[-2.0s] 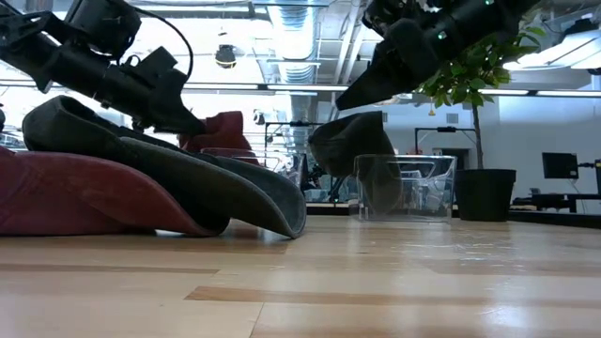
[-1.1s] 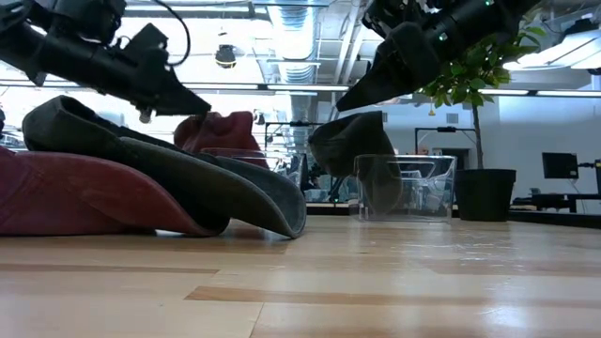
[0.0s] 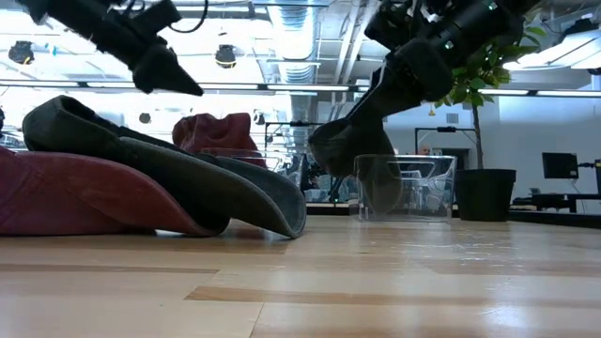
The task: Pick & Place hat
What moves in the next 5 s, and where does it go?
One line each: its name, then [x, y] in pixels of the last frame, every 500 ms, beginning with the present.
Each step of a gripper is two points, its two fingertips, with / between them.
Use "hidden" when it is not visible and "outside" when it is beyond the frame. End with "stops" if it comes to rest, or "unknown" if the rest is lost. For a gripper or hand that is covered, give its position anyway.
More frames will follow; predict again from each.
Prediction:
robot's left gripper: [201, 90]/[202, 93] [176, 110]/[174, 113] [174, 117]/[172, 122] [170, 123]/[168, 127] [175, 120]/[172, 125] [176, 122]/[173, 127] [179, 123]/[176, 127] [178, 125]/[178, 125] [186, 119]/[186, 119] [192, 111]/[192, 111] [193, 111]/[192, 112]
robot's right gripper: [349, 122]/[346, 120] [359, 134]/[354, 130] stops

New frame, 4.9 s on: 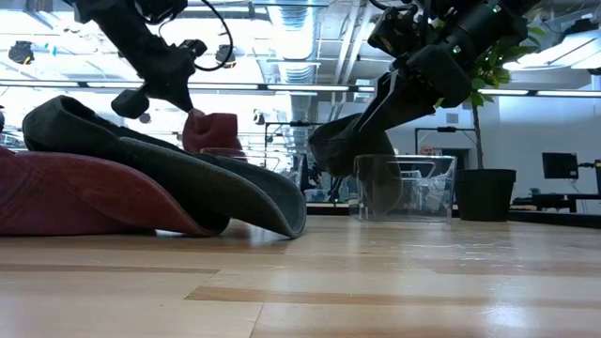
dark grey cap: [163, 169] [163, 169] [163, 169] [163, 169] [163, 169] [163, 169] [163, 169] [171, 165] [258, 95] hidden hidden
robot's left gripper: [192, 112]/[192, 112] [194, 107]/[189, 112] [191, 92]/[184, 101] [203, 20]/[207, 26] [184, 17]/[173, 7] [183, 36]/[171, 24] [182, 62]/[170, 48] [177, 65]/[165, 50] [139, 19]/outside [139, 14]/outside outside
robot's right gripper: [361, 133]/[354, 131] [361, 133]/[354, 131] [361, 133]/[354, 131] [344, 108]/[340, 113] [348, 110]/[346, 123] [303, 159]/[307, 164] [257, 192]/[266, 198] [261, 176]/[261, 176] [349, 88]/[350, 88] outside outside

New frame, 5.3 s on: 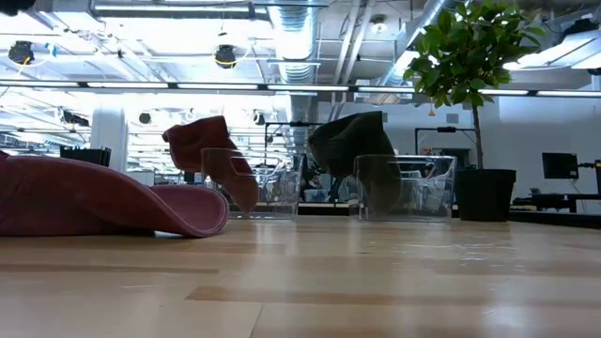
dark grey cap: hidden [272, 4] [270, 9] [286, 0] [282, 8] hidden hidden hidden hidden hidden hidden

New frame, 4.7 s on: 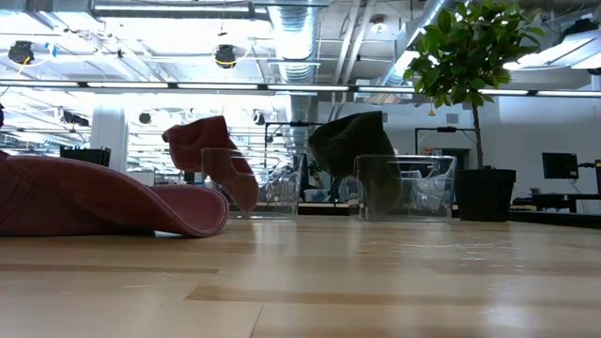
dark grey cap: hidden hidden [273, 0] [282, 0] hidden hidden hidden [390, 0] [387, 0] stops

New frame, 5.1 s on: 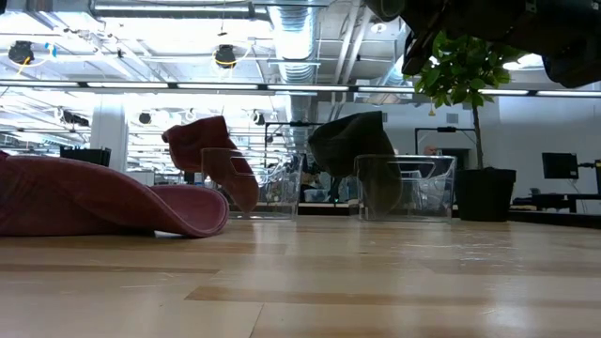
dark grey cap: [383, 0] [381, 0] [368, 0] [319, 2] [268, 13] [263, 19] [251, 17] [255, 16] [265, 12] [270, 23] [255, 52]
robot's right gripper: outside outside outside outside [354, 24]/[354, 25] [354, 30]/[354, 30] [346, 31]/[346, 32] [349, 12]/[348, 13] [348, 12]/[348, 13] [346, 20]/[345, 26] [343, 55]/[347, 69]

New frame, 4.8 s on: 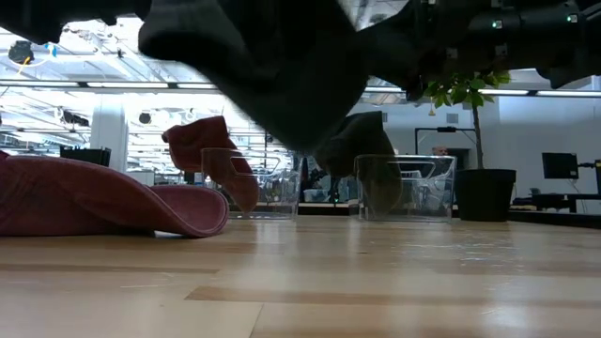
dark grey cap: [263, 54] [244, 49] [296, 33] [347, 18] [372, 23] [377, 53] [381, 72] [384, 80] [387, 90] [385, 110] [384, 130]
robot's left gripper: outside outside outside outside outside [362, 7]/[362, 6] [368, 23]/[368, 23] [373, 33]/[373, 33] [376, 32]/[376, 31] [377, 38]/[377, 38] [368, 72]/[368, 72]
robot's right gripper: [343, 45]/[344, 57] [362, 56]/[365, 69] [444, 27]/[437, 41] [474, 41]/[473, 42] [497, 32]/[497, 32] [499, 45]/[499, 45] [499, 46]/[499, 46] [499, 46]/[499, 46] [499, 46]/[499, 46] [500, 47]/[500, 47] [501, 53]/[501, 53]

